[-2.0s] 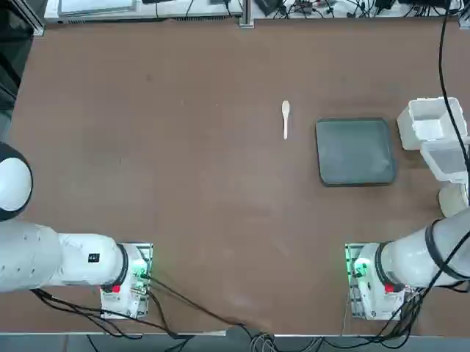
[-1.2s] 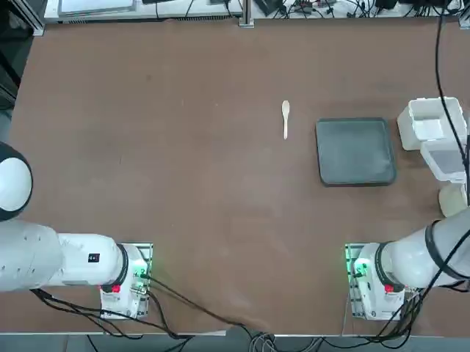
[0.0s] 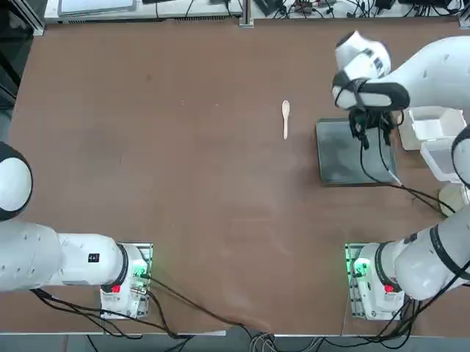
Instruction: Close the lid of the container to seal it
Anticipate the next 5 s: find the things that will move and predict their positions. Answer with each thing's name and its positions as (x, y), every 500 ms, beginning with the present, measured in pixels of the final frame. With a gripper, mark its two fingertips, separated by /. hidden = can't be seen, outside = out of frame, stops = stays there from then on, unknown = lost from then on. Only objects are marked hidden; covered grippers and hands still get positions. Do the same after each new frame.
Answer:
translucent white hinged container lid: (449, 160) (449, 160) (449, 160) (449, 160) (449, 160) (449, 159) (451, 153) (453, 138) (451, 123) (445, 112) (444, 111)
right gripper: (366, 149)/(389, 145) (376, 165)/(389, 163) (393, 175)/(399, 174) (406, 182)/(413, 181) (420, 189)/(427, 189) (432, 194)/(438, 194) (437, 188)/(443, 187) (442, 167)/(448, 165) (450, 144)/(457, 142) (455, 101)/(463, 99) (460, 79)/(468, 77)

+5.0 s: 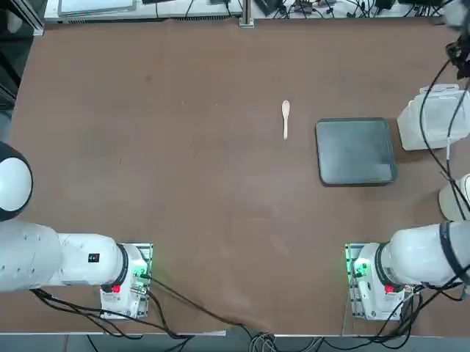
right gripper: (460, 79)/(468, 77) (455, 81)/(461, 81) (450, 84)/(455, 85) (444, 88)/(449, 89) (439, 92)/(443, 93) (437, 94)/(441, 95) (435, 96)/(439, 97) (433, 98)/(438, 98) (433, 98)/(438, 98) (433, 98)/(438, 98) (440, 82)/(444, 83)

